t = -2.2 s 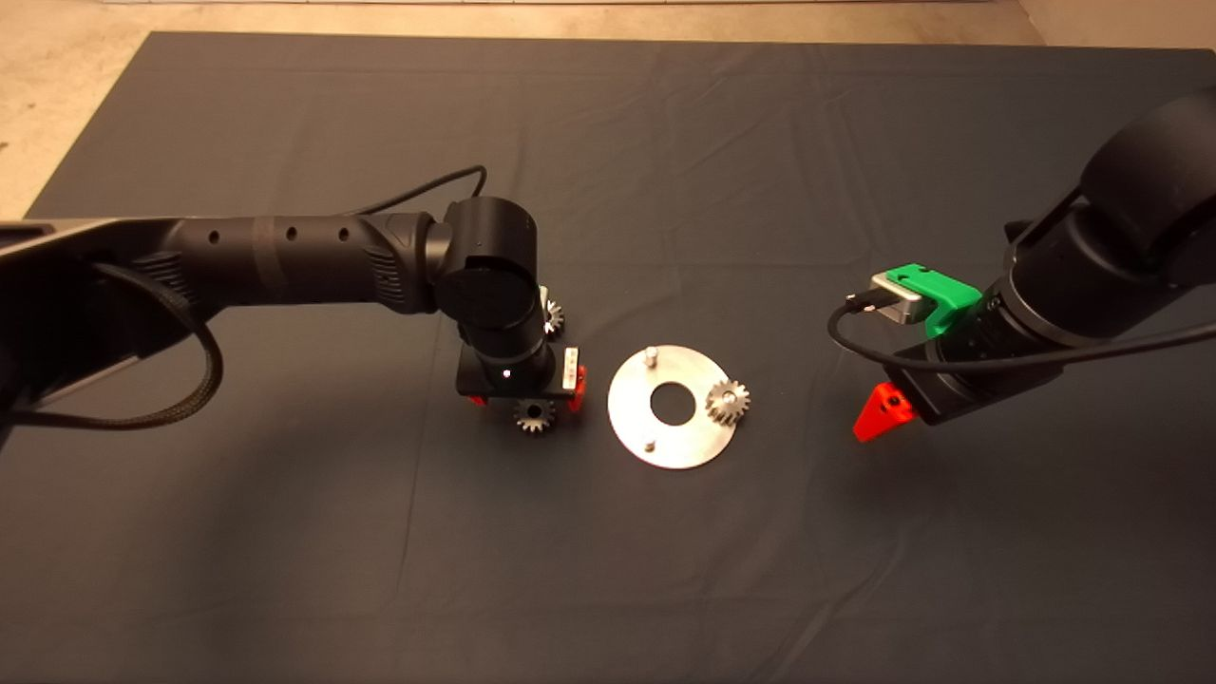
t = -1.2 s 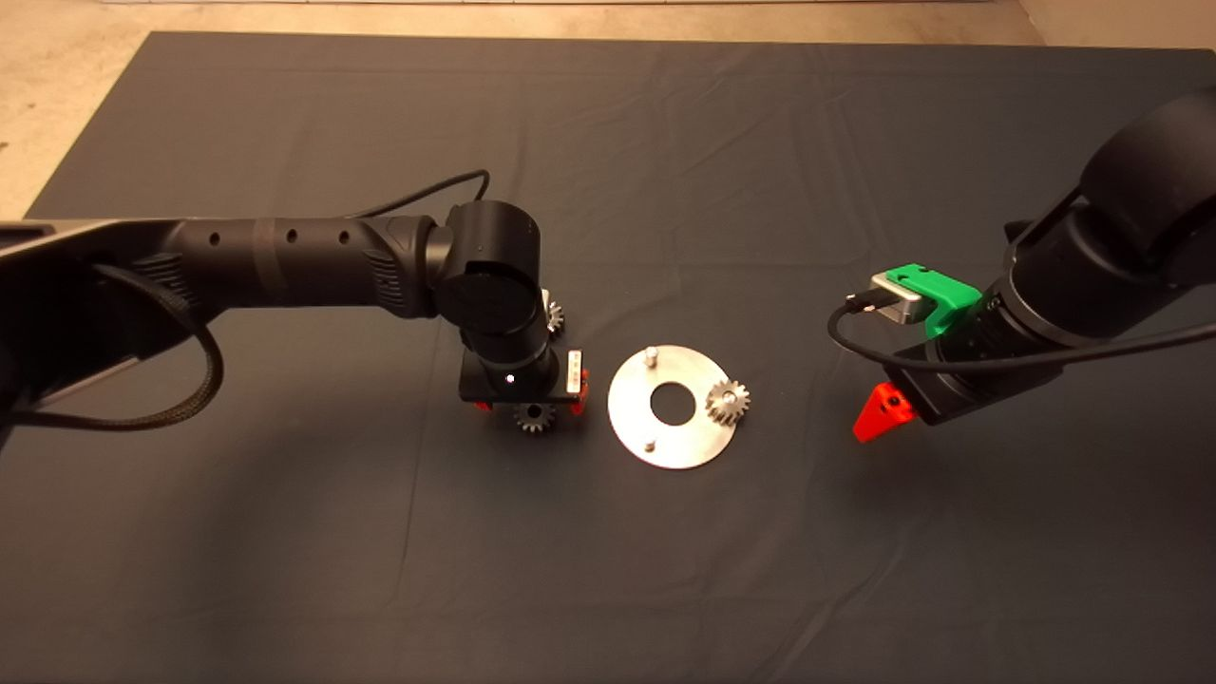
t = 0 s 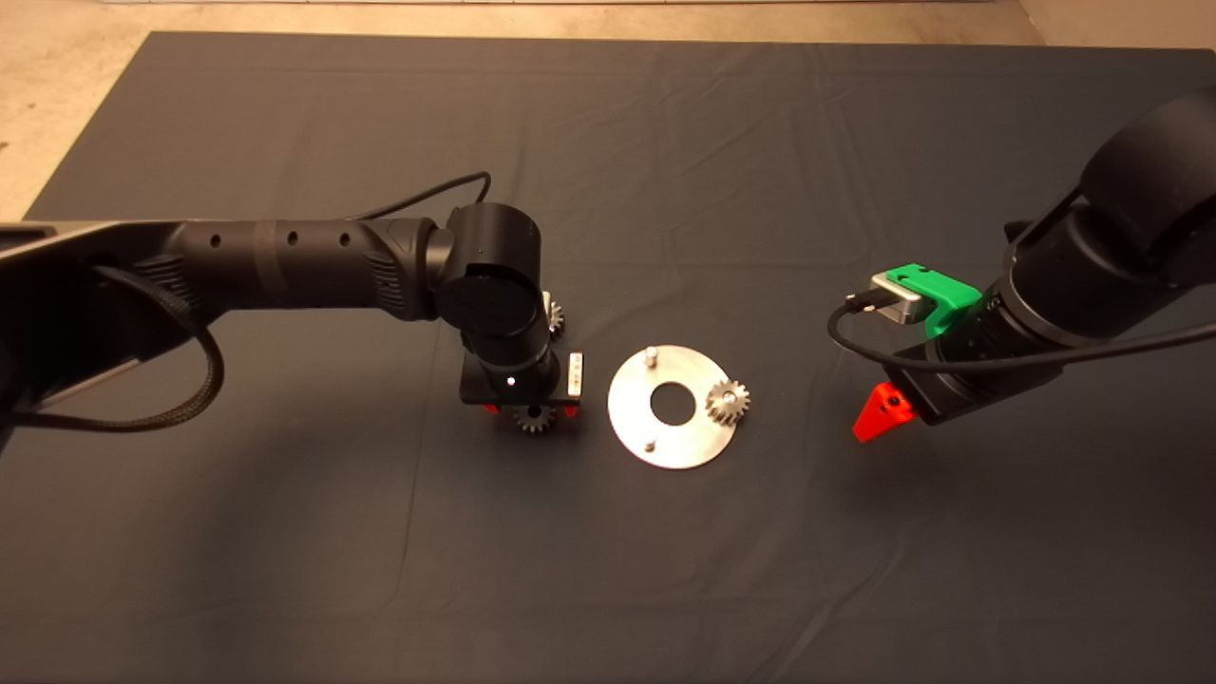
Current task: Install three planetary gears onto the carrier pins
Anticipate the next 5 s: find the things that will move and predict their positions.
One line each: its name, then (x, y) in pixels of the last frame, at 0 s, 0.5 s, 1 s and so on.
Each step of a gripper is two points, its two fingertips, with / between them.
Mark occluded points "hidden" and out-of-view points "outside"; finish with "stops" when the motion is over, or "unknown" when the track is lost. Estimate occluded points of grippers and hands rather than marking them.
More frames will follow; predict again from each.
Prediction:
robot's left gripper: (508, 413)/(568, 411) (514, 420)/(569, 419) (520, 427)/(570, 426) (520, 426)/(570, 427) (520, 418)/(570, 421) (527, 418)/(568, 421) stops

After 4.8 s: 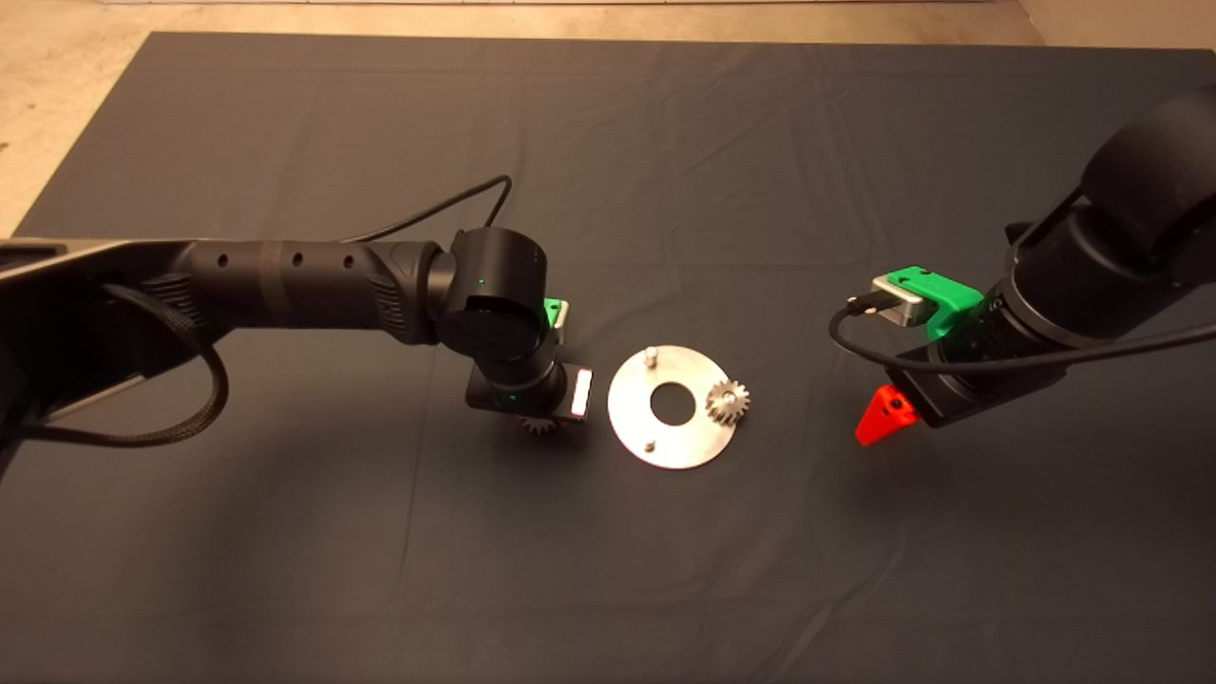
small silver gear: (540, 416) (538, 416) (536, 416) (541, 416) (595, 419) (635, 432) (647, 432) (654, 427) (653, 428) (652, 441) (653, 447)
robot's left gripper: (533, 416)/(558, 419) (531, 415)/(552, 417) (531, 416)/(551, 417) (532, 416)/(552, 416) (584, 411)/(606, 413) (632, 424)/(655, 428) (644, 428)/(666, 431) (646, 421)/(669, 424) (648, 424)/(669, 427) (648, 430)/(669, 432) (648, 445)/(669, 446)
robot's right gripper: (870, 440)/(947, 412) (870, 440)/(947, 412) (870, 440)/(947, 413) (878, 438)/(956, 413) (879, 438)/(957, 413) (878, 439)/(956, 413) (882, 438)/(960, 413) (900, 434)/(981, 413) stops

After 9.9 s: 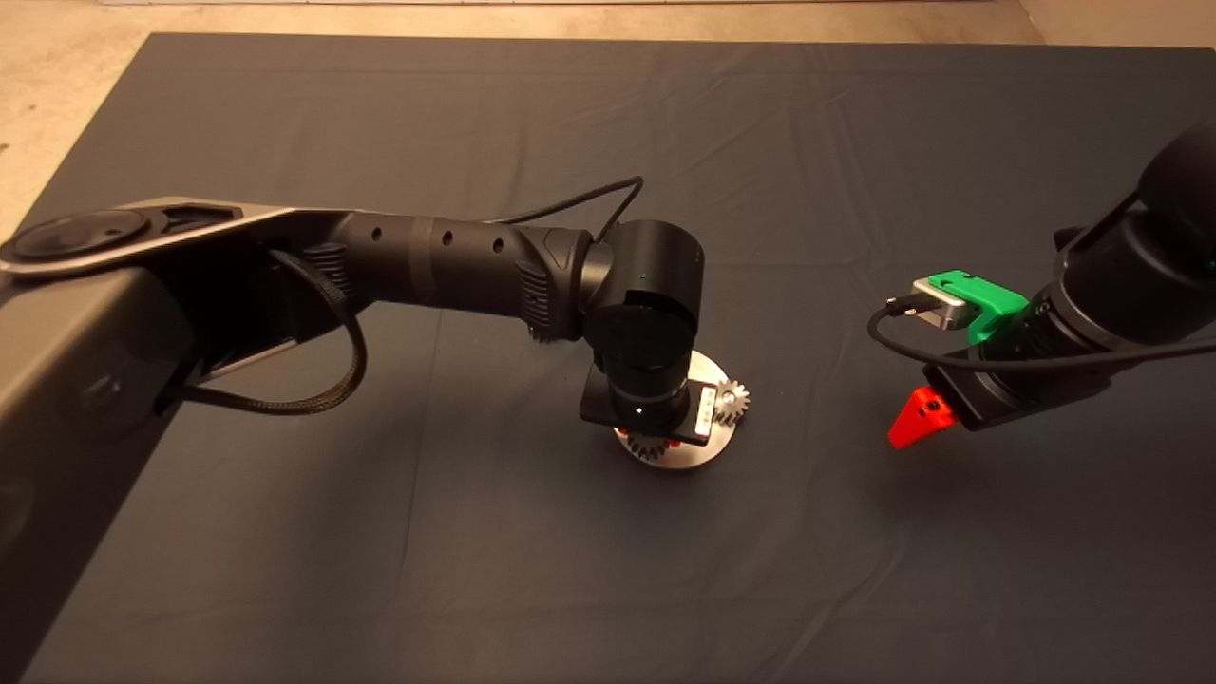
robot's left gripper: (644, 437)/(663, 440) (644, 436)/(663, 440) (641, 436)/(666, 440) (638, 435)/(670, 441) (632, 429)/(675, 436) (617, 386)/(670, 392) (578, 342)/(635, 344) (532, 315)/(591, 316) (529, 305)/(589, 306) stops

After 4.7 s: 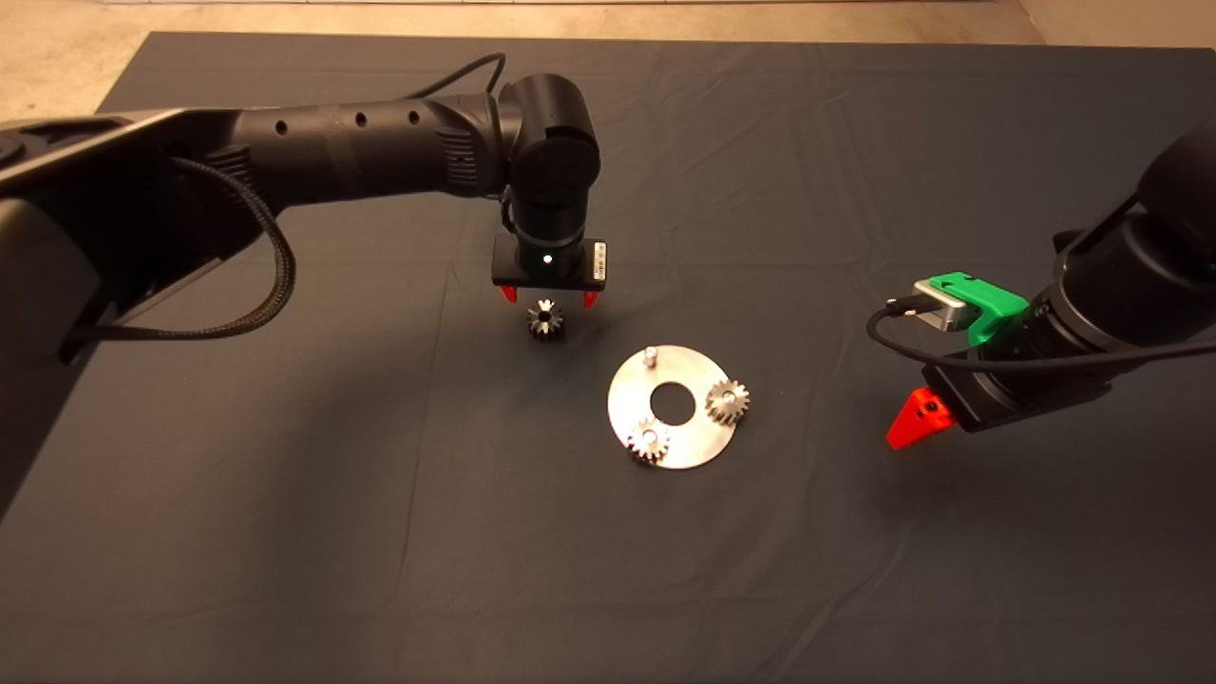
robot's left gripper: (526, 303)/(585, 304) (526, 308)/(585, 309) (528, 326)/(586, 328) (530, 329)/(588, 332) (531, 329)/(588, 335) (532, 324)/(588, 332) (533, 320)/(589, 329) (531, 317)/(586, 330) (532, 317)/(583, 330) (531, 317)/(576, 327) (533, 316)/(575, 325)

